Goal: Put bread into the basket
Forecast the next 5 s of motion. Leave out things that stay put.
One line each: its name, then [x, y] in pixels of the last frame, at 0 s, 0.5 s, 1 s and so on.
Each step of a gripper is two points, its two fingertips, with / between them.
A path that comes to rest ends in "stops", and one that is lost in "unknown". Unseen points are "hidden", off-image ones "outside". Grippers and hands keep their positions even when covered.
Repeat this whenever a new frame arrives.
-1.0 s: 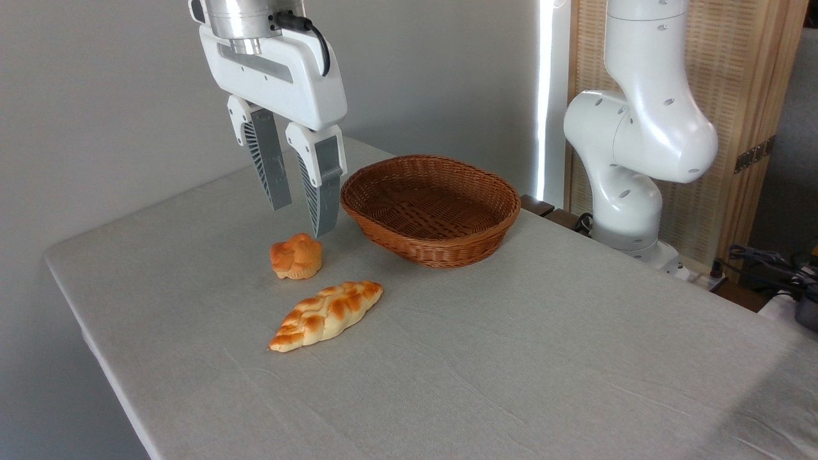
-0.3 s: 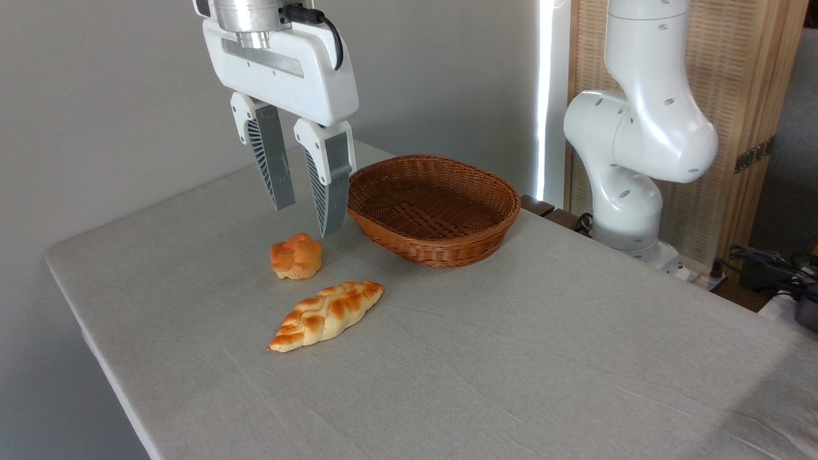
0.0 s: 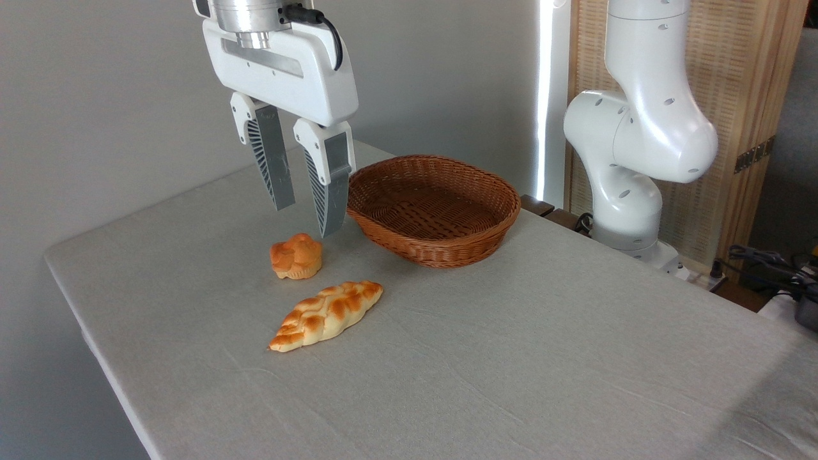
braided bread loaf: [326, 316] [326, 316] [326, 316] [326, 316] [324, 313] [318, 307] [328, 237] [394, 187] [425, 188] [444, 199] [445, 203]
robot gripper: [286, 207]/[331, 235] [294, 230]/[331, 258] [314, 264]/[341, 294] [320, 293]/[348, 321] [319, 295]/[344, 320] [317, 291]/[335, 308] [327, 221]/[344, 235] [392, 172]/[409, 186] [421, 174]/[438, 186] [437, 185]/[455, 197] [434, 187]/[457, 203]

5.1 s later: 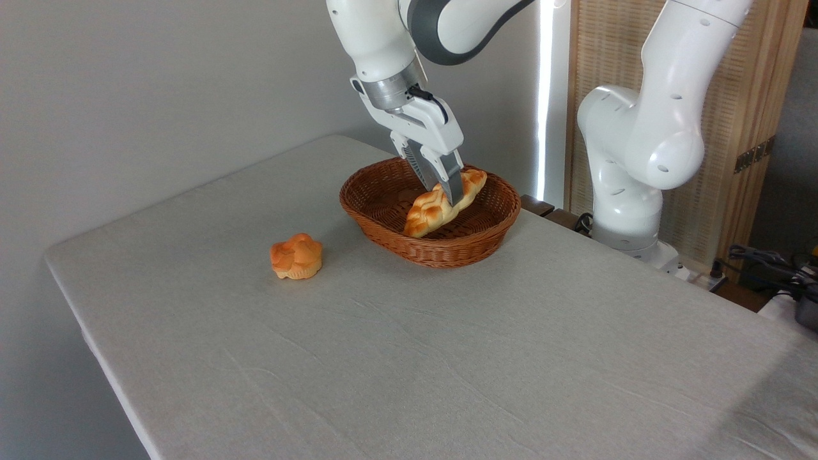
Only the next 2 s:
braided bread loaf: [445, 203] [453, 218] stops
robot gripper: [433, 188]/[458, 204] [417, 181]/[447, 199] [353, 173]/[389, 200] [293, 194]/[328, 223] [292, 200]/[327, 229]

